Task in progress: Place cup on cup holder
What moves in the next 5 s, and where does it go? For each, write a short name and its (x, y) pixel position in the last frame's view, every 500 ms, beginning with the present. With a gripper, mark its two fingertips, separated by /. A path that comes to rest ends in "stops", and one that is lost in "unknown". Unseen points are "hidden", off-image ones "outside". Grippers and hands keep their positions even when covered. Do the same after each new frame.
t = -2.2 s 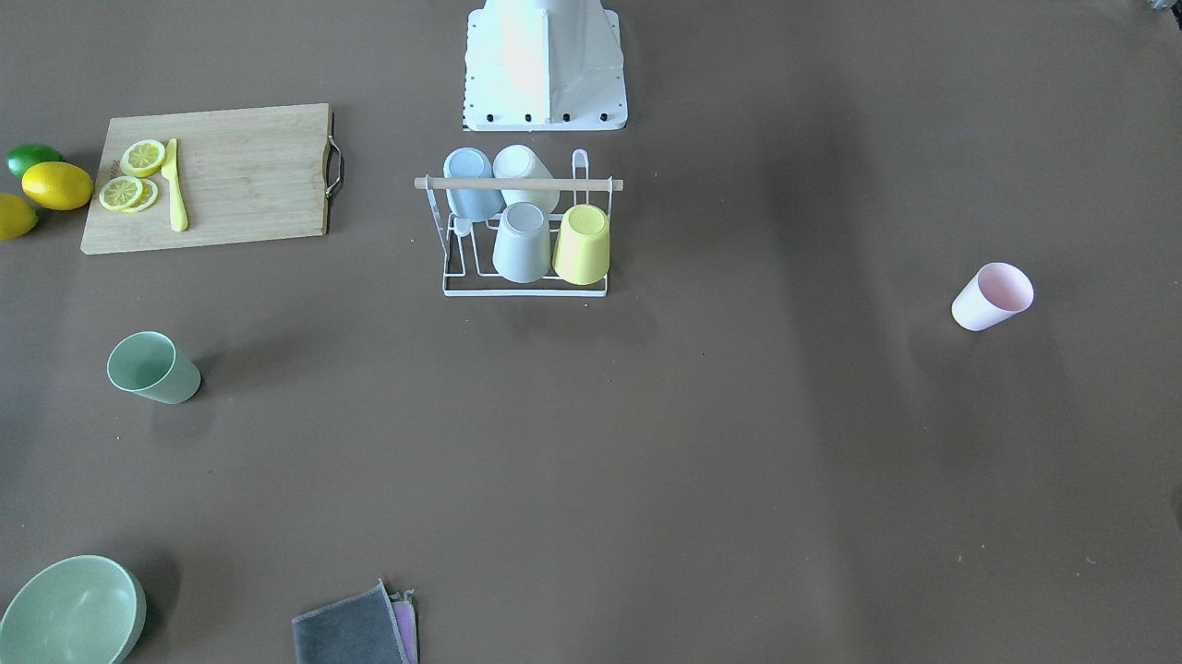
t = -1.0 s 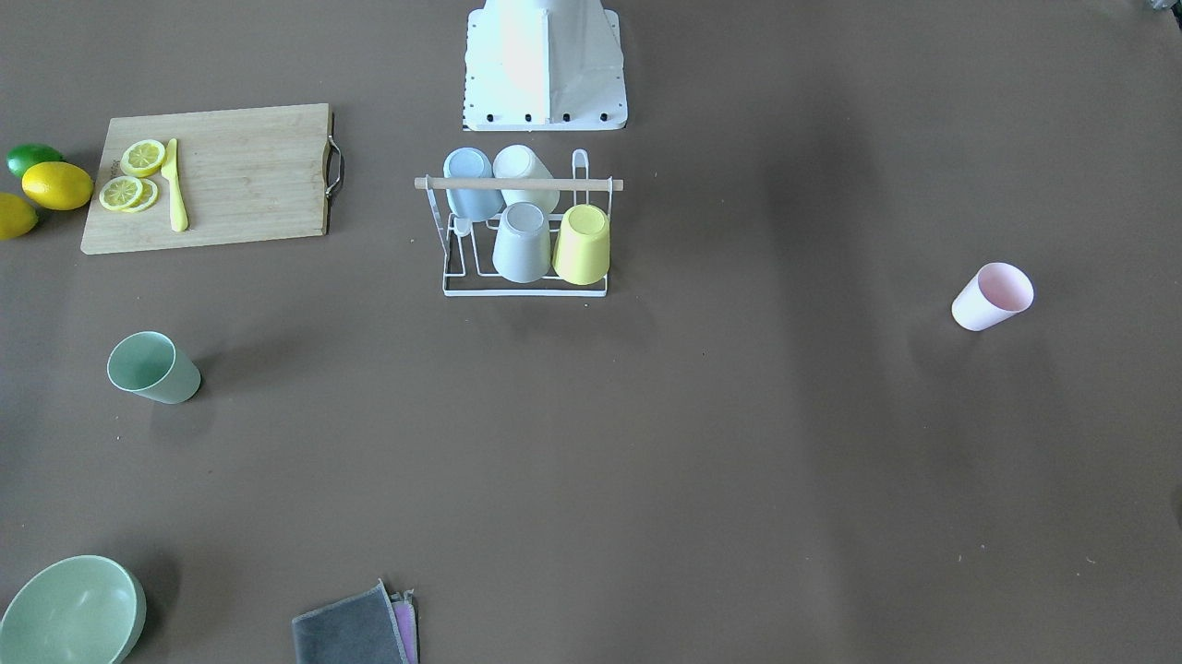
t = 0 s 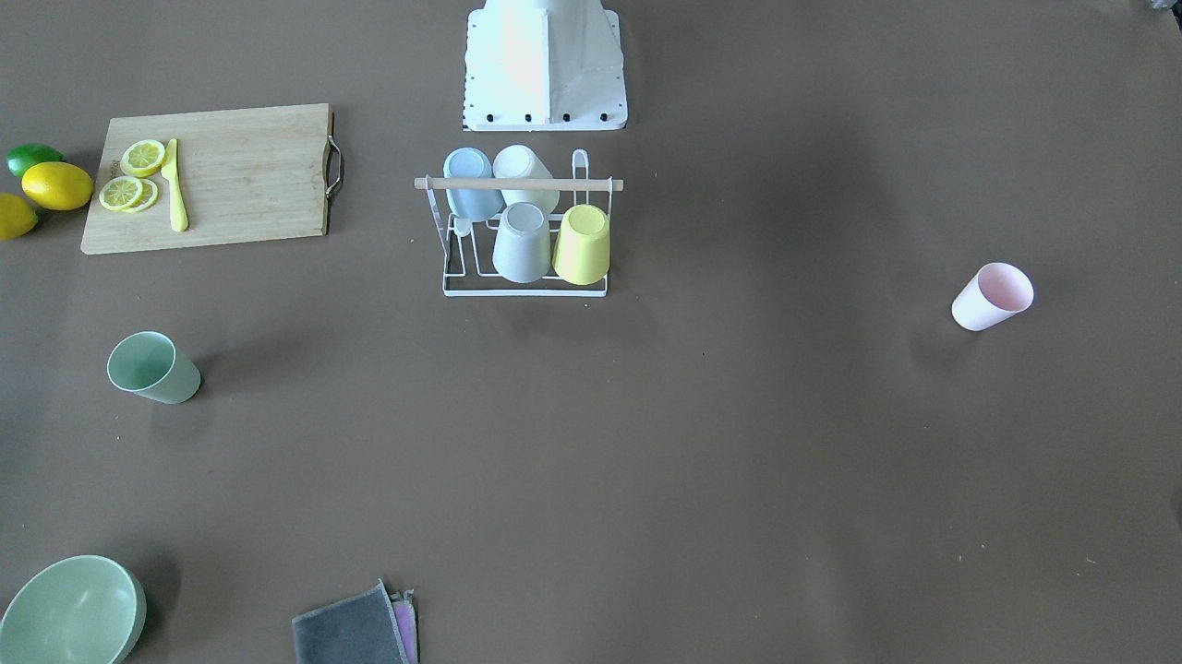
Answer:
robot's left gripper: outside outside/(1158, 248) (1148, 290)/(1062, 259) (1044, 295)/(985, 254) (1018, 313)/(986, 257) (998, 325)/(982, 263) (979, 316)/(963, 257) (989, 324)/(973, 265) (997, 328)/(980, 271) (1011, 322)/(992, 267) (1018, 320)/(997, 267)
robot's right gripper: outside outside outside outside outside outside (96, 370)/outside (150, 362)/(59, 392) (178, 347)/(102, 393) (194, 356)/(128, 413) (187, 339)/(129, 399)

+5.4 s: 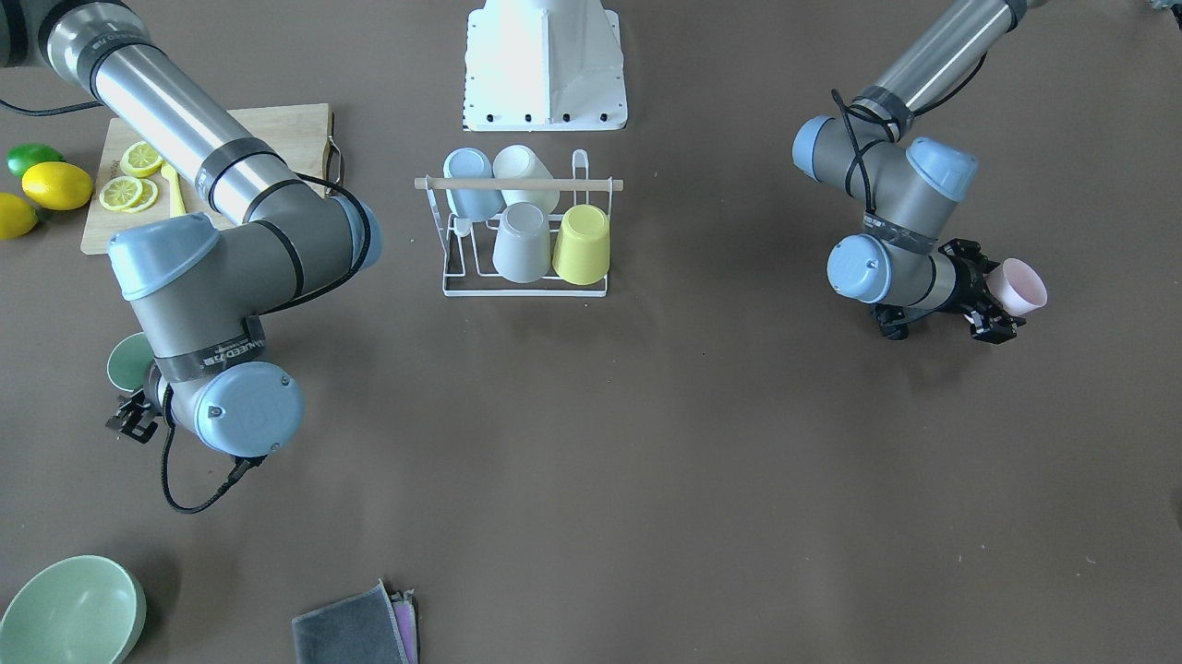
pink cup: (1005, 293) (1011, 295) (1027, 298) (1059, 301) (1092, 310) (1087, 322) (1042, 320) (982, 309) (885, 243) (785, 177) (685, 110)
robot's left gripper: (1020, 321)/(1000, 269) (1021, 326)/(1000, 277) (1035, 323)/(1015, 284) (1084, 330)/(1053, 291) (1123, 333)/(1077, 296) (1132, 347)/(1077, 312) (1081, 365)/(1030, 330) (998, 349)/(956, 312) (885, 289)/(849, 247) (767, 189)/(744, 145) (652, 101)/(641, 62)
robot's right gripper: (185, 338)/(131, 399) (184, 348)/(142, 413) (176, 350)/(138, 415) (177, 348)/(140, 412) (174, 345)/(137, 408) (174, 339)/(135, 402) (171, 338)/(131, 400) (176, 335)/(137, 397) (169, 337)/(135, 394) (161, 344)/(134, 394) (158, 350)/(131, 404)

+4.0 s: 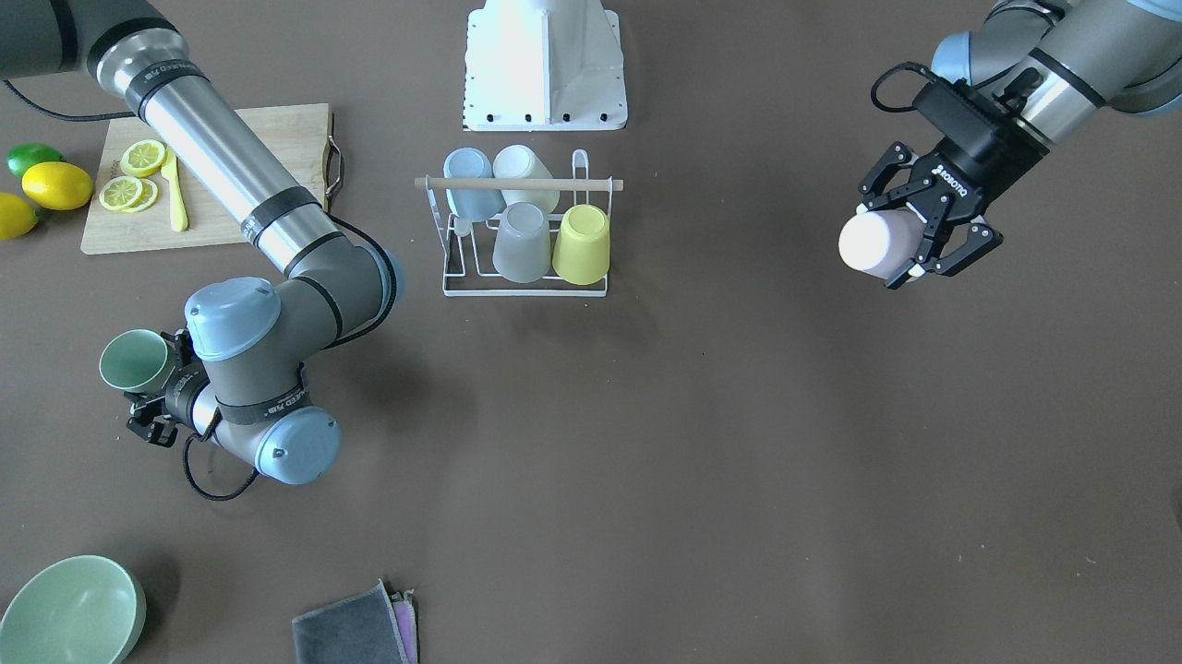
pink cup: (885, 243) (785, 177) (685, 110) (613, 96) (583, 118) (578, 123) (578, 172) stops
mint green cup: (144, 363) (143, 369) (141, 375) (172, 399) (223, 422) (258, 422) (286, 410) (336, 388) (382, 325) (426, 253) (456, 206)
robot's left gripper: (885, 289)/(849, 247) (767, 189)/(744, 145) (652, 101)/(641, 62) (583, 122)/(579, 86) (556, 136)/(555, 101) (555, 141)/(554, 108) (561, 148)/(560, 105) (574, 139)/(570, 93) (661, 159)/(644, 105) (819, 309)/(768, 257) (989, 357)/(913, 329)
robot's right gripper: (169, 337)/(135, 394) (161, 344)/(134, 394) (158, 350)/(131, 404) (190, 368)/(156, 424) (225, 394)/(188, 452) (271, 384)/(230, 442) (306, 373)/(263, 434) (348, 353)/(309, 415) (441, 305)/(409, 361) (468, 210)/(441, 262) (463, 180)/(435, 225)

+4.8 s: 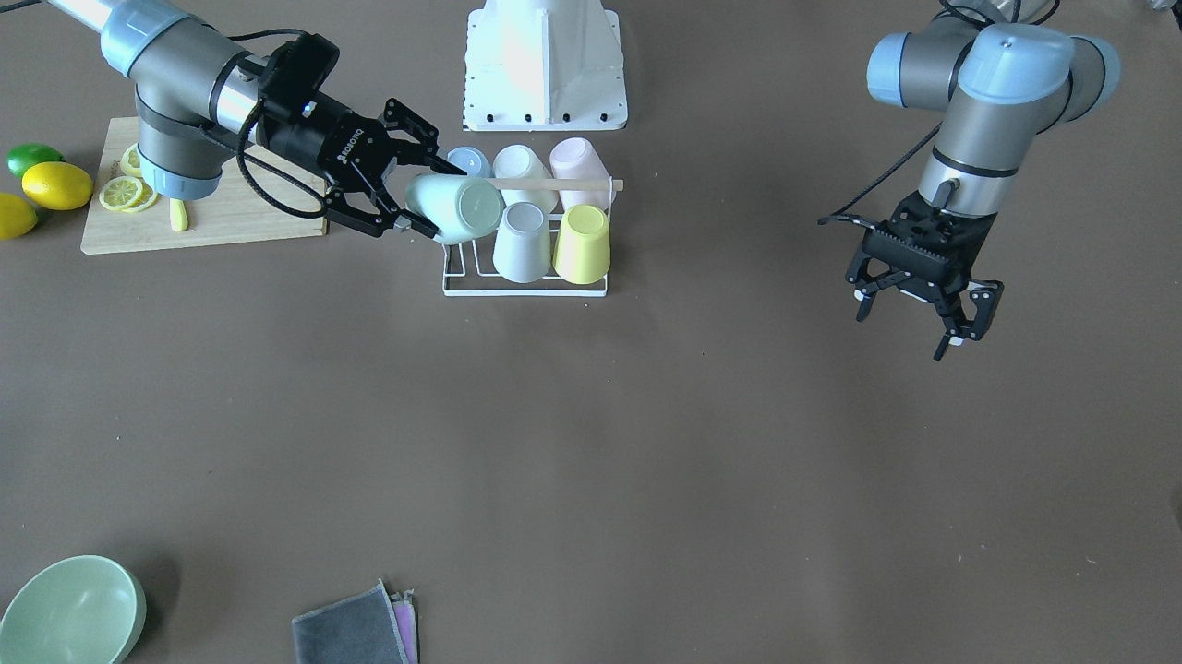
pale grey cup: (523, 243) (523, 243) (523, 243) (523, 243) (521, 239) (517, 235) (509, 232) stops
yellow cup: (582, 245) (582, 245) (582, 245) (582, 245) (581, 244) (577, 244) (566, 247) (556, 250) stops
robot's left gripper: (934, 356)/(865, 321) (1105, 346)/(1016, 330) outside/(1131, 297) outside outside outside outside outside stops
robot's right gripper: (467, 184)/(440, 231) (463, 186)/(435, 226) (474, 183)/(446, 220) (478, 180)/(452, 217) (481, 179)/(456, 216) (480, 175)/(457, 211) (468, 174)/(445, 210) (460, 164)/(429, 212) (453, 161)/(421, 211) (430, 157)/(401, 211) (366, 165)/(339, 222)

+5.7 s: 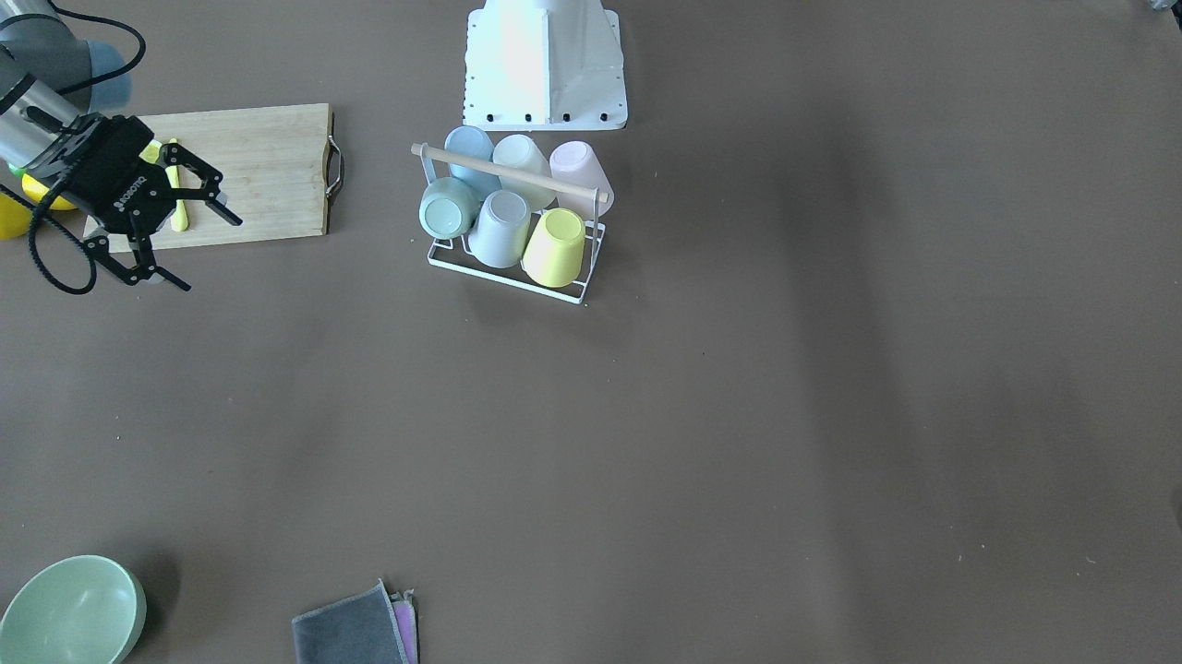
robot's right gripper: (237, 229)/(190, 289) (94, 274)/(19, 322) outside outside outside outside outside outside outside stops

